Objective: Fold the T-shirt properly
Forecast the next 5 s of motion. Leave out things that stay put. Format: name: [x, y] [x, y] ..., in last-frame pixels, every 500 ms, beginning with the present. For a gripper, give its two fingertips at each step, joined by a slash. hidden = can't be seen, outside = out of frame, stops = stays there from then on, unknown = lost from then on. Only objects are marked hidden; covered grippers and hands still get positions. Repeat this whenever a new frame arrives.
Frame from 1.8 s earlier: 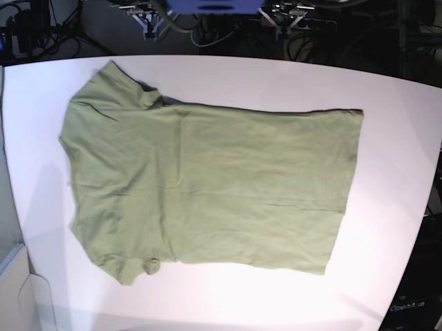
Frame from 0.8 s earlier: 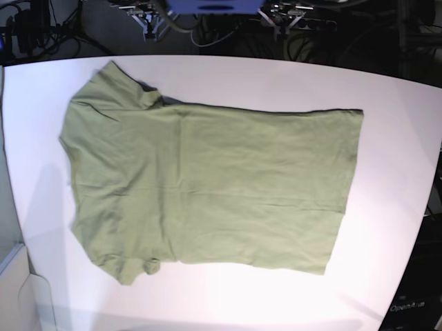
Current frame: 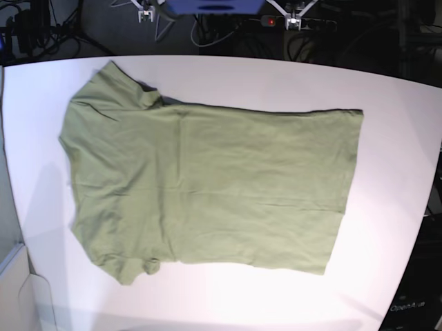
robot's left gripper: [283, 15]/[282, 15] [291, 10]/[291, 10] outside outside outside [331, 59]/[330, 59] [362, 99]/[361, 99] [383, 118]/[383, 118] [397, 125]/[396, 125] [397, 127]/[397, 127] [399, 131]/[398, 131]
robot's right gripper: [155, 9]/[155, 9] outside outside outside outside [97, 52]/[96, 52] [96, 90]/[87, 90] [116, 89]/[91, 84] [108, 90]/[86, 82] [104, 88]/[83, 79] [117, 87]/[108, 84]

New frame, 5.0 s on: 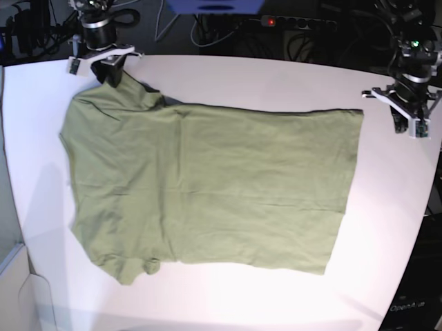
green T-shirt: [203, 181] [203, 181] [203, 181] [203, 181] [203, 181] [202, 181] [202, 181] [205, 185] [206, 193] [206, 206] [205, 214]
robot's left gripper: [399, 131]/[398, 131] [396, 123]/[395, 123] [380, 119]/[371, 117] [375, 126]/[355, 123] [368, 123]/[349, 121] [351, 122]/[338, 121] [345, 121]/[343, 121] [352, 126]/[350, 125] [357, 156]/[355, 155] [363, 183]/[361, 183] [352, 199]/[351, 199]
robot's right gripper: [117, 87]/[108, 84] [111, 91]/[110, 91] [110, 91]/[109, 91] [110, 91]/[109, 91] [110, 91]/[109, 91] [110, 91]/[109, 91] [110, 91]/[108, 91] [101, 117]/[100, 117] [98, 167]/[97, 167] [99, 198]/[97, 197] [94, 213]/[93, 212]

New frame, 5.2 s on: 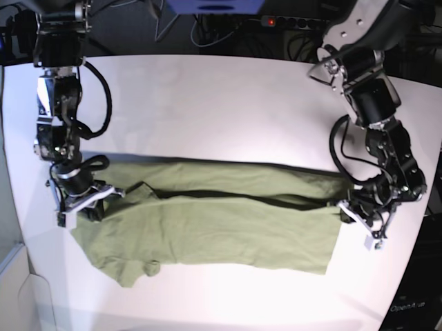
green T-shirt: [204, 216] [204, 217] [204, 218] [204, 218] [204, 218] [204, 218] [202, 217] [199, 208] [202, 182] [206, 151] [208, 143]
robot's left gripper: [346, 217]/[345, 217] [343, 228]/[341, 228] [338, 221]/[336, 221] [351, 225]/[344, 224] [353, 225]/[343, 225] [349, 218]/[338, 217] [333, 197]/[332, 197] [333, 188]/[332, 188] [341, 148]/[339, 148] [343, 110]/[341, 110] [364, 101]/[363, 100]
robot's right gripper: [101, 220]/[100, 220] [98, 222]/[97, 221] [98, 224]/[97, 224] [98, 220]/[97, 220] [107, 223]/[87, 219] [98, 200]/[97, 200] [97, 192]/[96, 191] [96, 180]/[95, 180] [98, 147]/[97, 147] [102, 111]/[101, 111] [101, 113]/[100, 113]

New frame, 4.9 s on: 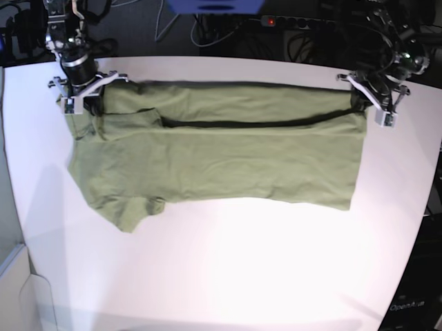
robot's left gripper: [358, 103]/[356, 103] [367, 106]/[365, 106] [369, 107]/[368, 106] [376, 113]/[374, 113] [368, 112]/[367, 112] [368, 111]/[366, 110] [347, 155]/[345, 155] [366, 139]/[364, 138] [315, 128]/[313, 127] [316, 112]/[315, 111] [338, 132]/[336, 131]
robot's right gripper: [101, 112]/[100, 112] [100, 114]/[99, 114] [99, 117]/[98, 117] [99, 118]/[98, 118] [99, 120]/[98, 120] stops

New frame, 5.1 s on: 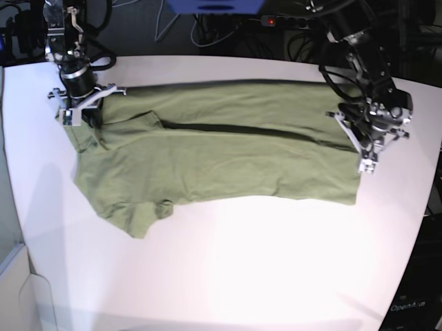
robot's left gripper: [356, 139]/[354, 139] [390, 131]/[388, 131] [389, 122]/[387, 122] [388, 119]/[386, 119] [390, 139]/[388, 139] [378, 183]/[376, 183] [369, 186]/[368, 186] [373, 186]/[372, 185] [373, 185]/[371, 185] [372, 177]/[370, 177] [378, 187]/[362, 187]
robot's right gripper: [99, 123]/[98, 123] [99, 123]/[98, 122] [101, 130]/[100, 130] [107, 130]/[84, 131] [102, 150]/[63, 151] [116, 221]/[77, 226] [130, 229]/[95, 233] [131, 222]/[106, 225] [120, 220]/[119, 220] [128, 227]/[127, 228] [134, 217]/[133, 217]

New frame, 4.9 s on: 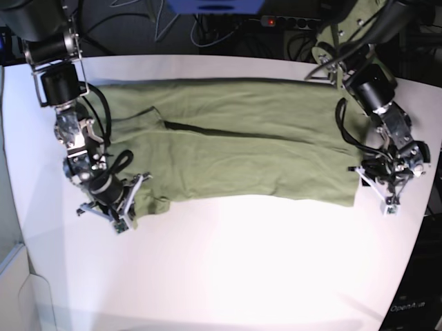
robot's left gripper: [378, 182]/[364, 181] [361, 201]/[346, 200] [353, 201]/[338, 200] [357, 198]/[342, 199] [356, 204]/[341, 204] [357, 210]/[342, 210] [349, 204]/[334, 204] [341, 204]/[340, 204] [352, 203]/[350, 203] [354, 198]/[353, 198] [351, 197]/[350, 197]
robot's right gripper: [134, 217]/[133, 218] [134, 216]/[133, 217] [134, 215]/[133, 215] [134, 215]/[133, 215] [134, 214]/[133, 215] [132, 214]/[131, 215] [133, 211]/[132, 211] [133, 211]/[132, 211] [131, 215]/[130, 216] [112, 204]/[111, 205] [122, 233]/[120, 233]

